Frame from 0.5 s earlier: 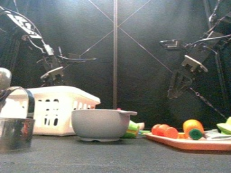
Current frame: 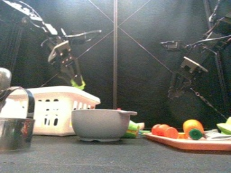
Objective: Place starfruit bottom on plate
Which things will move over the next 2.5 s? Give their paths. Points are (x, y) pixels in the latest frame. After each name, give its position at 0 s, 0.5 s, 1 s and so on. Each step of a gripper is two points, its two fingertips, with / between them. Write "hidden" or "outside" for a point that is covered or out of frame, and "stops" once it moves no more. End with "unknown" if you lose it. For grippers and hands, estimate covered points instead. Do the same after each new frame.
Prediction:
green starfruit bottom: (78, 83) (114, 73) (157, 82) (179, 95) (188, 107) (194, 128)
robot's left gripper: (86, 73)/(89, 68) (125, 72)/(129, 65) (162, 79)/(174, 72) (173, 94)/(188, 90) (179, 104)/(197, 97) (178, 104)/(199, 95)
robot's right gripper: (172, 93)/(178, 92) (181, 98)/(189, 95) (183, 99)/(190, 96) (182, 100)/(189, 97) stops

